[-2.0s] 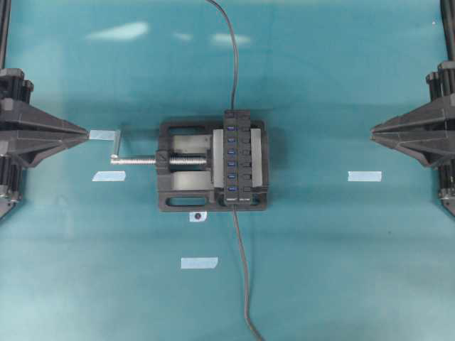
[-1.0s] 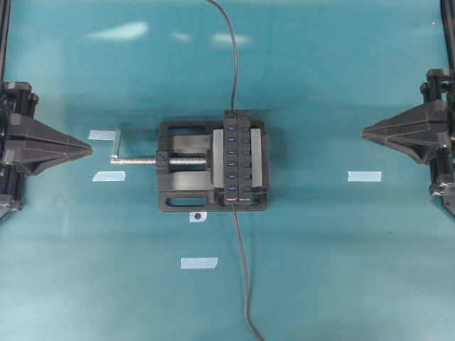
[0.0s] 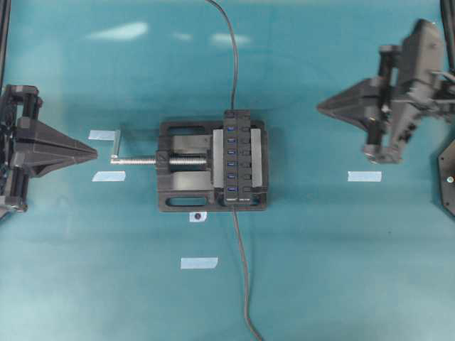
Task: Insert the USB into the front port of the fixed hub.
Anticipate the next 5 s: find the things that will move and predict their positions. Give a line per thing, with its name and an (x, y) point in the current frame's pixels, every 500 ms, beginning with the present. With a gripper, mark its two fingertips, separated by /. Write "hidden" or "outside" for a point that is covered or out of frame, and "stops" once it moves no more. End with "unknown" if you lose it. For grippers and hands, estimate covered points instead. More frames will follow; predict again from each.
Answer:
left gripper: (97, 152)/(97, 156) (97, 152)/(97, 156) (95, 152)/(95, 155) (91, 152)/(91, 155) (88, 151)/(88, 155) (88, 151)/(88, 155) (87, 151)/(87, 154) stops
right gripper: (317, 106)/(317, 109) (285, 105)/(285, 108) (266, 104)/(266, 108) (254, 104)/(254, 108) (243, 105)/(243, 108) (241, 106)/(241, 109) (242, 92)/(238, 125) (235, 93)/(229, 129) (230, 94)/(225, 129) (227, 97)/(223, 124) (225, 109)/(224, 118)

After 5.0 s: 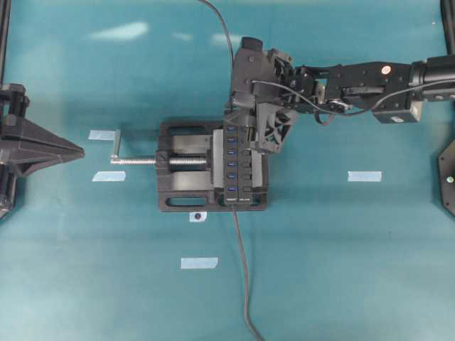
black USB plug with cable: (232, 115) (232, 115) (232, 115) (229, 113) (227, 118) (229, 138) (232, 163) (233, 178) (233, 184) stops
right gripper: (225, 109)/(224, 118) (225, 112)/(224, 119) (225, 111)/(224, 119) (222, 108)/(221, 116) (221, 114)/(219, 121) (224, 134)/(223, 142) (227, 159)/(225, 167) (228, 174)/(227, 181) (228, 180)/(227, 188) stops

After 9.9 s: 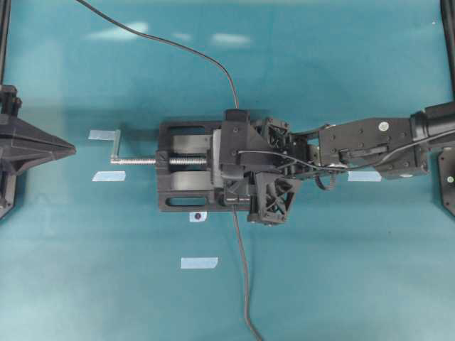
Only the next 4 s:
right gripper: (227, 183)/(227, 190) (227, 182)/(227, 193) (227, 181)/(227, 195) (227, 175)/(228, 195) (230, 168)/(231, 194) (240, 167)/(240, 197) (251, 165)/(249, 197) (256, 167)/(256, 199) (259, 169)/(258, 201)

